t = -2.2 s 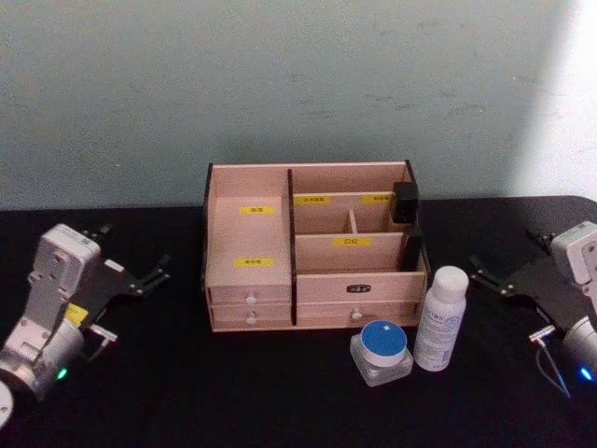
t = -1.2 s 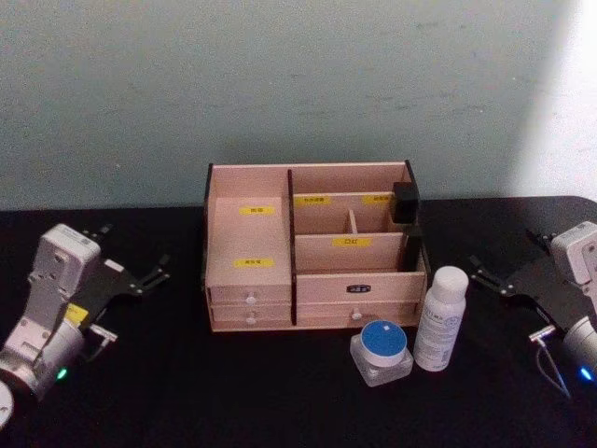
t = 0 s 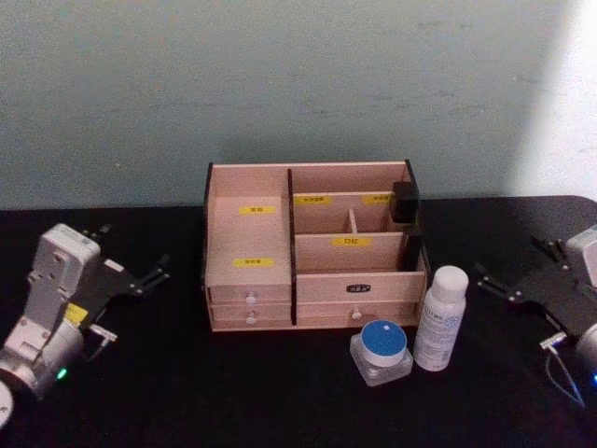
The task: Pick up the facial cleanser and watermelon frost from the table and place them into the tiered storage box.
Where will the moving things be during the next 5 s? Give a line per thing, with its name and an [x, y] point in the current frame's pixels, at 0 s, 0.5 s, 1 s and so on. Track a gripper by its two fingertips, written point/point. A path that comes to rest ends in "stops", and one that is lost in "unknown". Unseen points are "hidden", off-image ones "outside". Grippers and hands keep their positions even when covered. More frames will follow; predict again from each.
white facial cleanser bottle: [440, 319] [440, 319] [440, 319] [440, 319] [440, 319] [440, 319] [440, 320] [440, 320] [440, 320] [446, 319] [440, 282]
robot's right gripper: [480, 263]/[534, 233] [491, 304]/[542, 272] [482, 352]/[525, 313] [455, 357]/[494, 320] [435, 343]/[475, 305] [425, 333]/[464, 298] [419, 327]/[459, 292] [421, 324]/[456, 294] [427, 319]/[450, 298] [431, 318]/[455, 297] [442, 295]/[466, 272]

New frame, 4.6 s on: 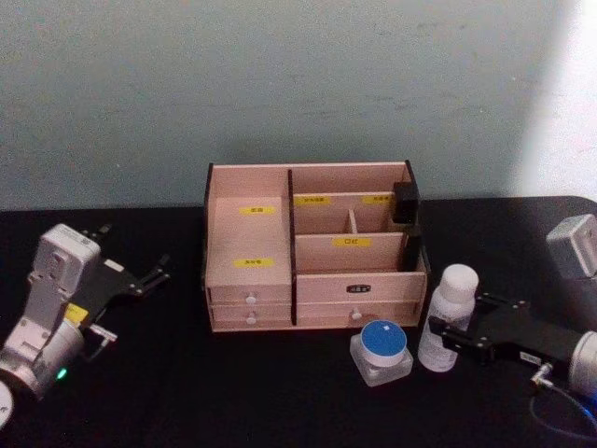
white facial cleanser bottle: [448, 318] [438, 273] [415, 226] [376, 192] [349, 182] [337, 178] [332, 175] [329, 185] [335, 201] [335, 204] [336, 207]
robot's right gripper: [435, 318]/[459, 296] [440, 283]/[464, 260] [402, 222]/[427, 201] [361, 188]/[385, 170] [337, 180]/[361, 163] [323, 176]/[347, 159] [319, 172]/[343, 156] [316, 183]/[339, 166] [321, 198]/[345, 182] [324, 210]/[348, 194] [325, 211]/[348, 194]

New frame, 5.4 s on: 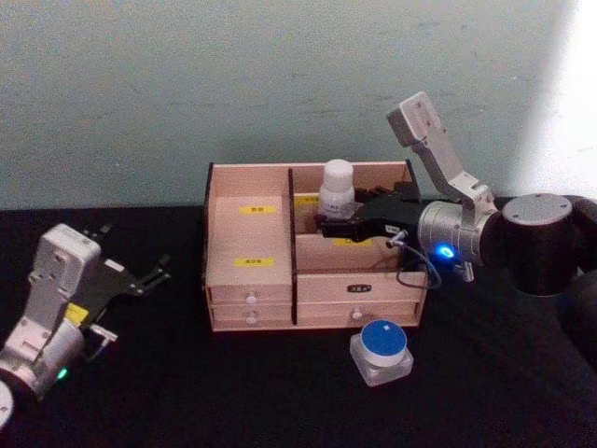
robot's right gripper: [319, 216]/[356, 190] [319, 214]/[357, 187] [337, 214]/[377, 184] [381, 289]/[416, 249] [387, 348]/[416, 302] [380, 357]/[409, 313] [372, 355]/[401, 312] [363, 357]/[391, 314] [363, 359]/[392, 315] [365, 353]/[388, 319] [367, 351]/[387, 320]

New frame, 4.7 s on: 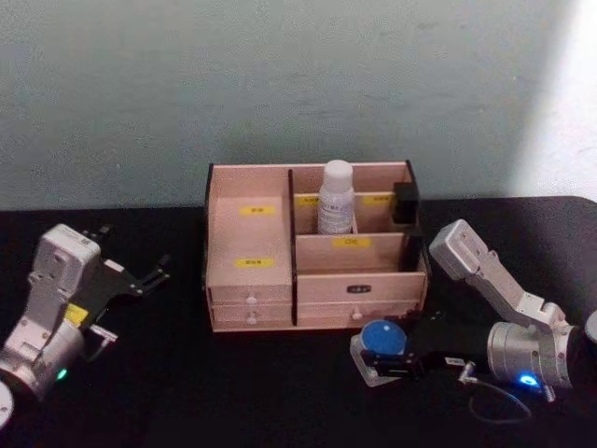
clear jar with blue lid: [382, 353] [383, 350] [361, 310] [338, 271] [300, 246] [272, 226] [261, 223] [260, 228] [260, 231] stops
robot's right gripper: [366, 351]/[387, 320] [369, 348]/[389, 316] [359, 317]/[380, 284] [324, 266]/[347, 236] [282, 238]/[306, 210] [251, 217]/[277, 192] [246, 215]/[271, 192] [244, 223]/[269, 200] [242, 225]/[271, 199] [240, 228]/[275, 197] [242, 222]/[277, 191]

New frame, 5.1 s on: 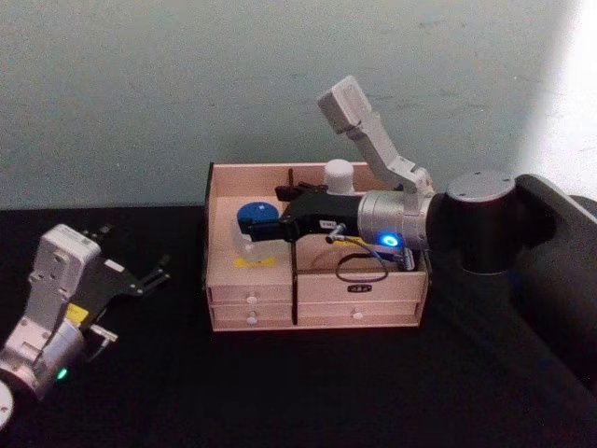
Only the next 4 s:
robot's right gripper: [243, 220]/[278, 188] [275, 229]/[309, 192] [338, 226]/[375, 190] [424, 179]/[475, 158] [454, 185]/[509, 171] [443, 210]/[497, 198] stops

